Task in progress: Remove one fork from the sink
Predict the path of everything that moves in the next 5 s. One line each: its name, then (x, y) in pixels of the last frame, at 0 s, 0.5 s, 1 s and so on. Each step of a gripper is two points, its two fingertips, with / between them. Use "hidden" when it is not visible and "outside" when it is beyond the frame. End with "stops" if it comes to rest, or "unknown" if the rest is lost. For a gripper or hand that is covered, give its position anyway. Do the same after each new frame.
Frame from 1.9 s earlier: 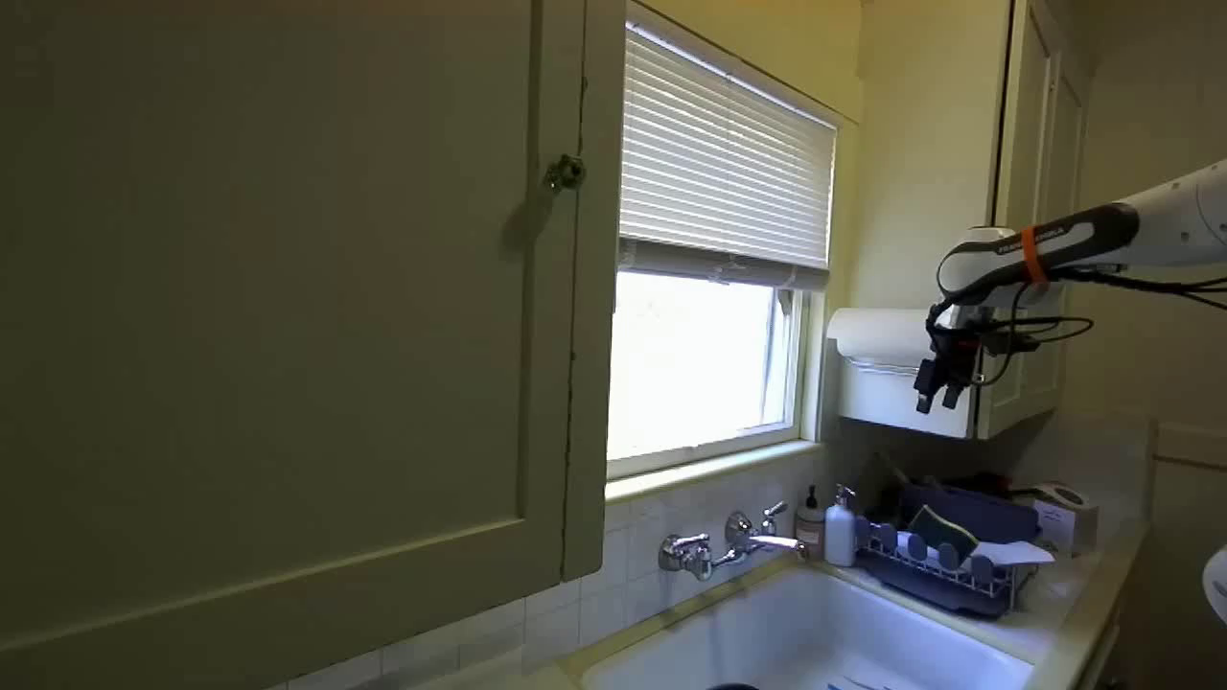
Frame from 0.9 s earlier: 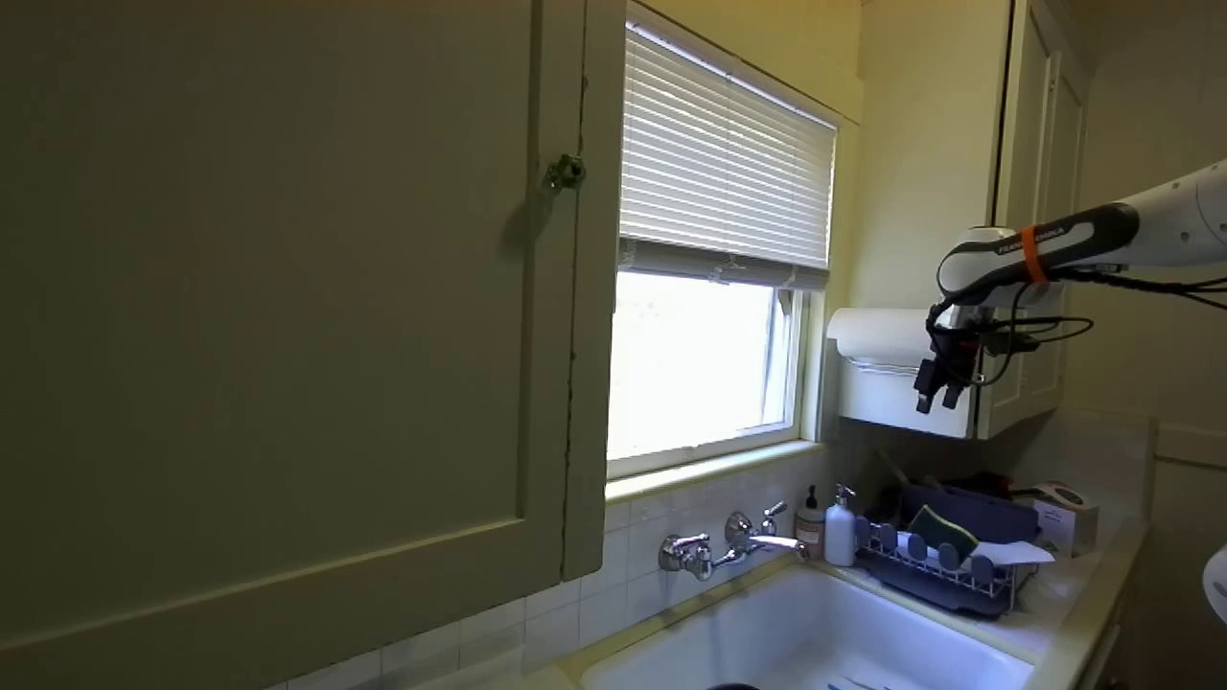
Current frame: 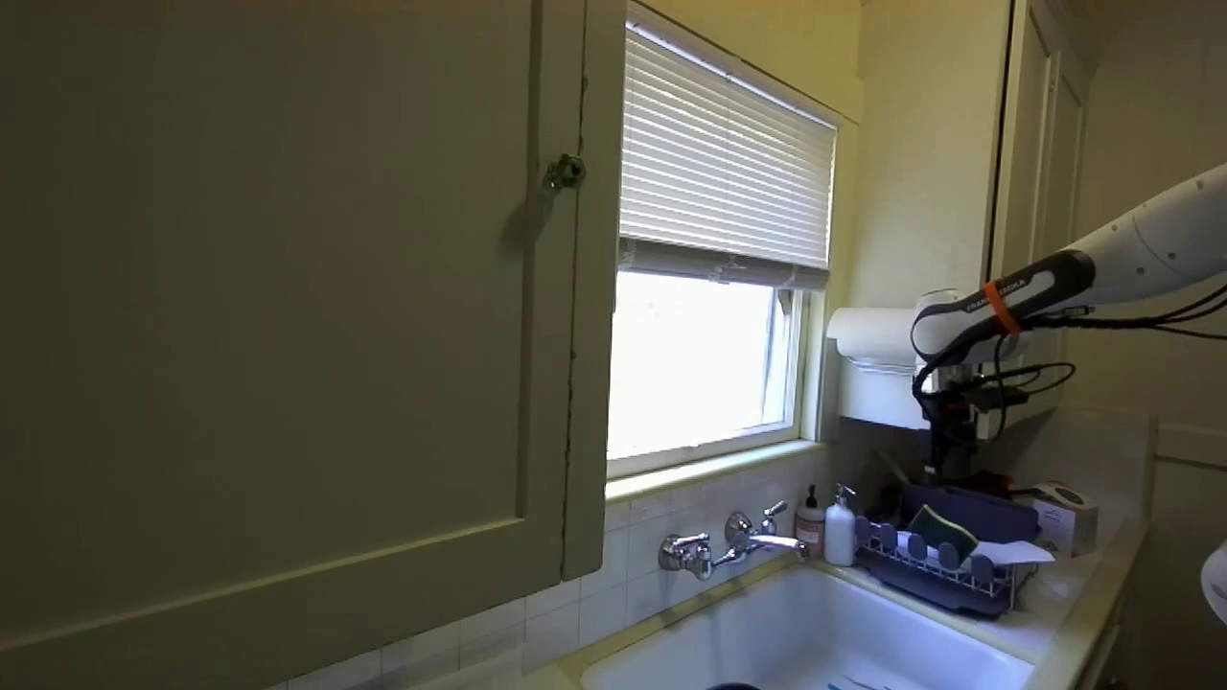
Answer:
gripper: (962, 475)/(937, 484) (1001, 547)/(979, 559) (991, 543)/(984, 561) (1002, 583)/(996, 612) (1006, 627)/(1002, 658) (991, 644)/(967, 670) outside (931, 688)/outside outside outside outside

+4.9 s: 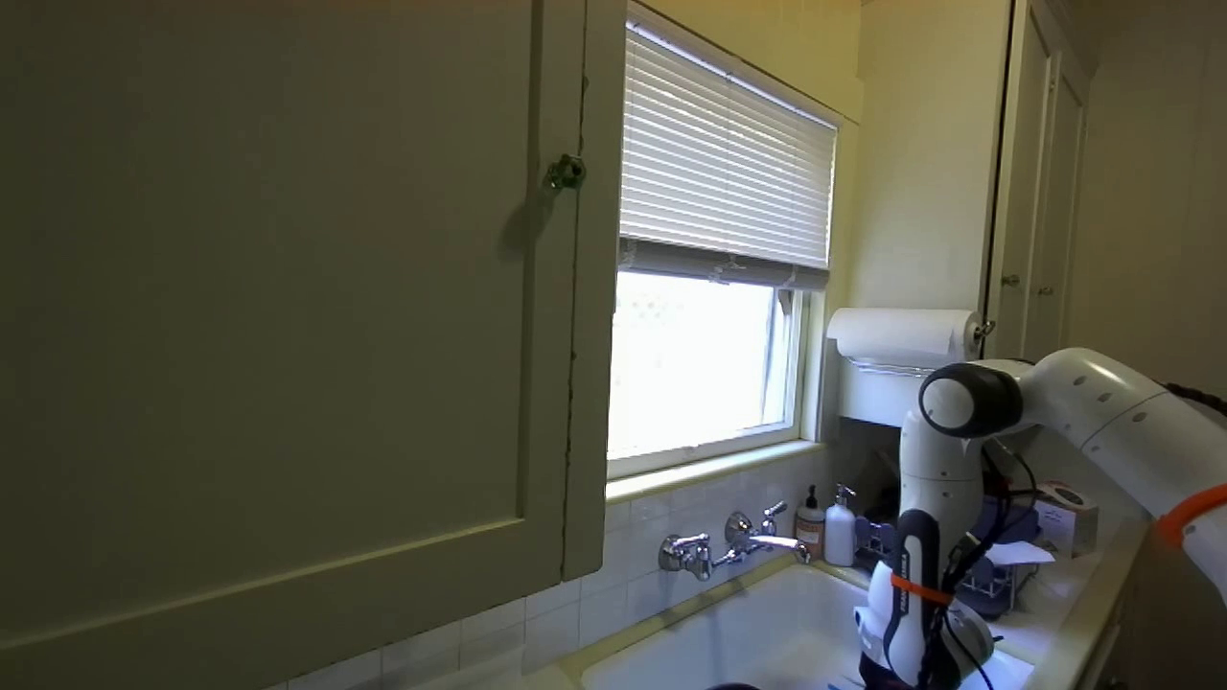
metal fork: hidden hidden hidden (874, 682) (872, 655) (869, 602) (864, 551) (859, 509) (865, 487) (892, 425) (935, 427)
gripper: outside outside outside outside (855, 629)/(855, 630) (858, 581)/(858, 582) (842, 509)/(841, 510) (844, 472)/(843, 473) (845, 457)/(845, 457) (884, 389)/(883, 389) (920, 406)/(919, 406)

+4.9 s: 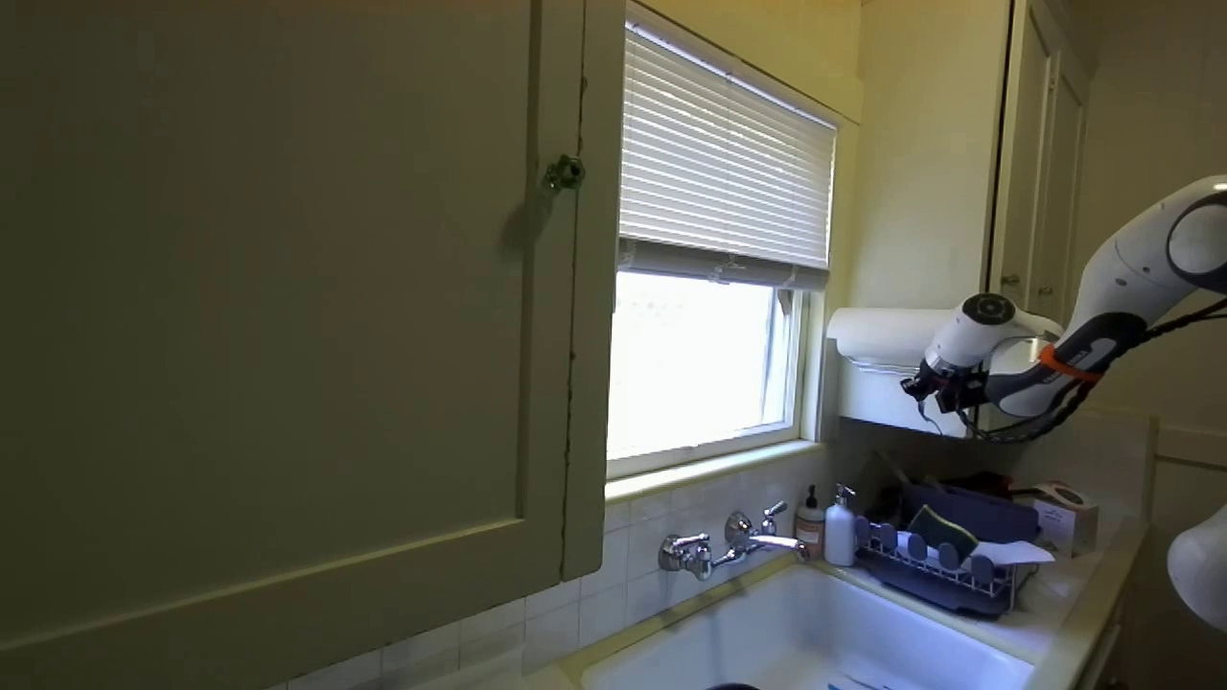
metal fork: (934, 424) (946, 449) (958, 475) hidden hidden hidden (905, 504) (882, 526) stops
gripper: (919, 400)/(918, 400) (920, 457)/(920, 458) (942, 456)/(941, 457) (936, 464)/(935, 464) (948, 479)/(947, 480) (925, 488)/(924, 489) (892, 470)/(892, 471) (892, 482)/(891, 482) (900, 493)/(890, 501) (909, 437)/(880, 453) (911, 431)/(882, 449)

